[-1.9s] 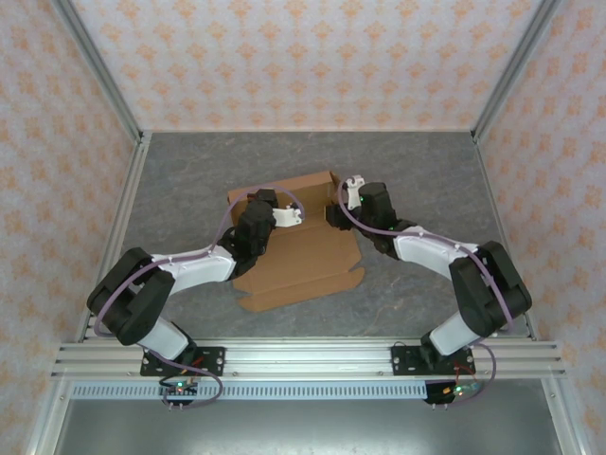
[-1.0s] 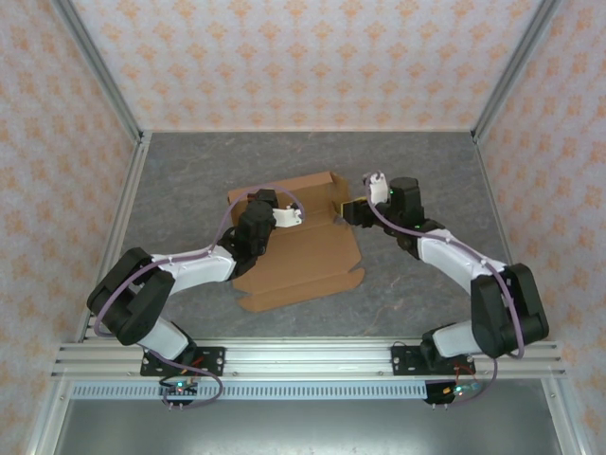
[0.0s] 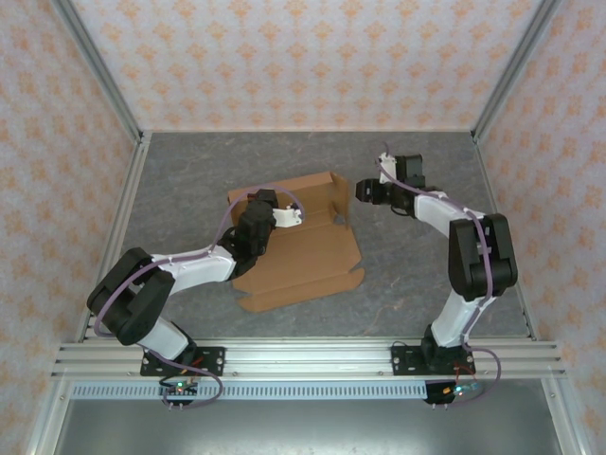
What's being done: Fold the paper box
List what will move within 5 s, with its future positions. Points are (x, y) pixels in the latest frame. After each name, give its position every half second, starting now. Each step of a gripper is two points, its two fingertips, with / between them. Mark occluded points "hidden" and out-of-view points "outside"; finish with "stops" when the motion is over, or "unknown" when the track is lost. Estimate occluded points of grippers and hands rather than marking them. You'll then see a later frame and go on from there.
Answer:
robot's right gripper: (357, 190)/(369, 190) (348, 198)/(359, 195) (340, 201)/(350, 197) (335, 205)/(343, 200) (330, 209)/(338, 204) (327, 206)/(335, 200) (327, 204)/(336, 198) (325, 202)/(333, 197) (329, 197)/(333, 195) (328, 191)/(335, 189) (332, 189)/(336, 188)

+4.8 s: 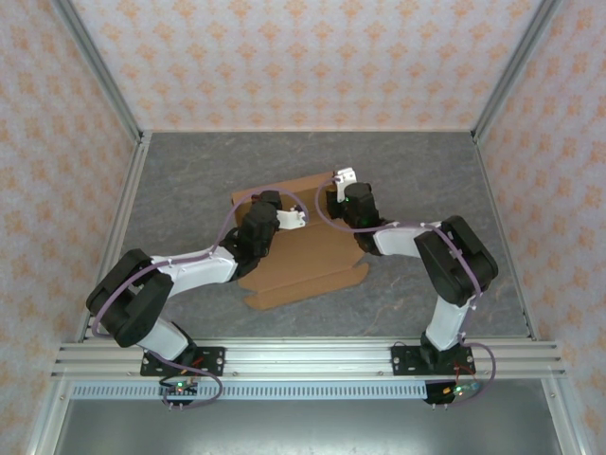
brown cardboard box: (297, 240) (297, 239) (296, 240) (297, 242) (297, 242) (297, 238) (297, 238) (297, 239) (297, 238) (295, 226) (302, 198)
robot's left gripper: (275, 192)/(275, 192) (275, 192)/(275, 192) (275, 192)/(275, 193) (276, 192)/(276, 193) (276, 190)/(276, 190) (275, 189)/(275, 189) (275, 189)/(275, 189) (275, 189)/(275, 189) (275, 189)/(275, 190) (269, 177)/(269, 177) (247, 157)/(248, 157)
robot's right gripper: (331, 190)/(335, 189) (333, 187)/(335, 186) (330, 190)/(340, 187) (334, 195)/(348, 191) (334, 199)/(352, 193) (335, 201)/(346, 197) (332, 197)/(344, 194) (332, 197)/(340, 195) (334, 191)/(340, 190) (337, 197)/(356, 194) (359, 198)/(379, 195)

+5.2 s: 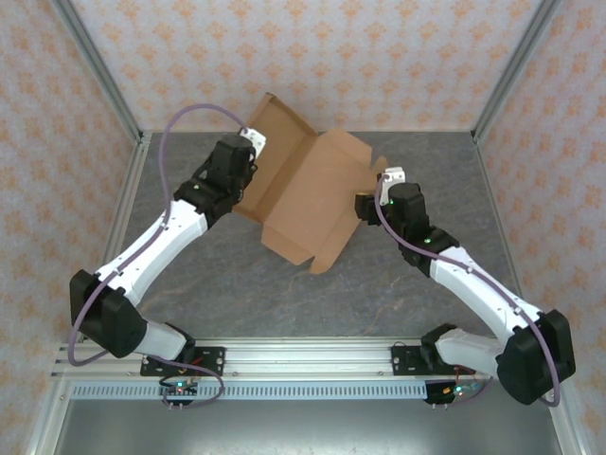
brown cardboard box: (308, 185) (311, 200) (315, 211) (318, 212) (319, 211) (318, 204) (325, 203) (335, 205) (336, 205) (330, 204) (324, 214)
robot's left gripper: (231, 153)/(232, 154) (234, 179)/(235, 179) (246, 208)/(251, 209) (245, 214)/(259, 215) (245, 213)/(259, 214) (248, 213)/(262, 213) (253, 210)/(275, 210) (242, 209)/(266, 209) (231, 211)/(255, 211) (210, 207)/(236, 206) (215, 202)/(239, 205)
robot's right gripper: (361, 195)/(382, 193) (364, 193)/(387, 191) (371, 180)/(398, 180) (384, 195)/(410, 202) (367, 208)/(380, 216) (369, 204)/(372, 205) (373, 186)/(374, 186) (375, 175)/(377, 174) (363, 170)/(363, 169) (347, 173)/(348, 172) (344, 171)/(345, 170)

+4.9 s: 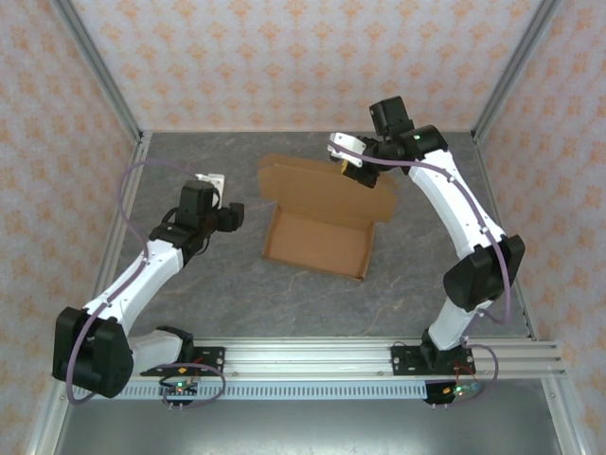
brown cardboard box: (324, 214) (324, 209) (324, 208) (324, 208) (323, 205) stops
robot's left gripper: (211, 205)/(236, 207) (245, 184)/(265, 195) (260, 168)/(276, 180) (263, 165)/(269, 169) (271, 168)/(272, 169) (265, 164)/(272, 167) (258, 165)/(273, 173) (272, 168)/(279, 173) (281, 168)/(283, 170) stops

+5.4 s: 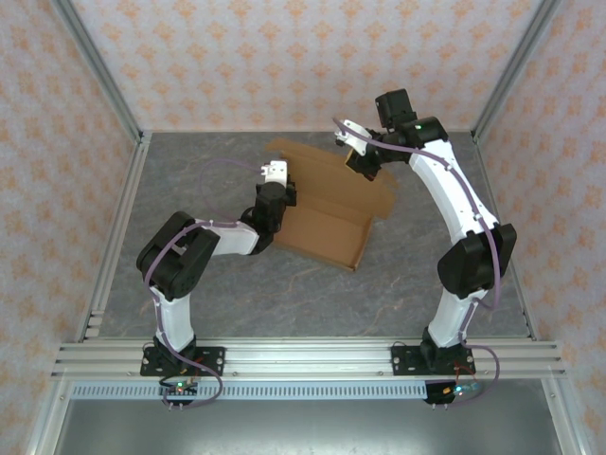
brown cardboard box: (327, 204) (324, 194) (320, 190) (318, 188) (318, 188) (317, 188) stops
robot's left gripper: (281, 173)/(283, 173) (276, 173)/(277, 173) (264, 174)/(265, 174) stops
robot's right gripper: (348, 163)/(348, 163) (344, 167)/(355, 148) (382, 147)/(407, 136) (373, 170)/(390, 165) (363, 168)/(374, 161) (364, 165)/(369, 162) (362, 165)/(366, 163) (361, 167)/(364, 166) (361, 167)/(365, 167) (364, 171)/(368, 171) (363, 171)/(367, 172)

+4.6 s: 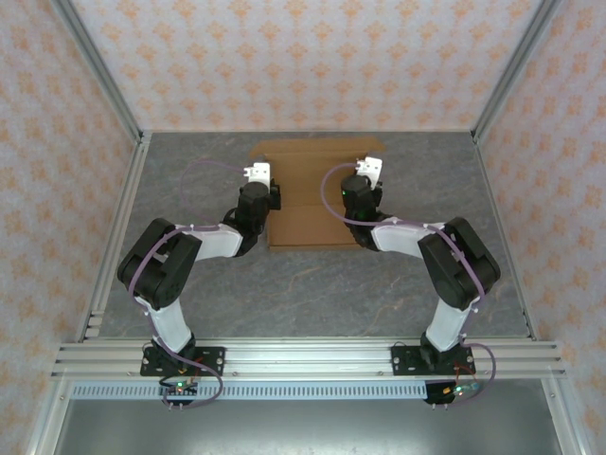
brown cardboard box: (317, 192) (316, 192) (316, 191) (316, 187) (315, 186) (317, 187) (319, 187) (320, 179) (319, 163) (322, 156) (320, 155)
robot's left gripper: (266, 178)/(267, 178) (265, 178)/(266, 178) (264, 177)/(265, 177) (261, 177)/(262, 177) (261, 176)/(262, 176) (261, 176)/(262, 176) (264, 179)/(269, 180) (264, 185)/(273, 185) (248, 198)/(262, 198) (237, 165)/(255, 164) (252, 158)/(269, 158)
robot's right gripper: (364, 171)/(368, 172) (362, 172)/(367, 173) (367, 169)/(379, 171) (369, 173)/(386, 173) (361, 165)/(376, 162) (358, 166)/(359, 166) (363, 172)/(363, 172) (366, 175)/(367, 175) stops

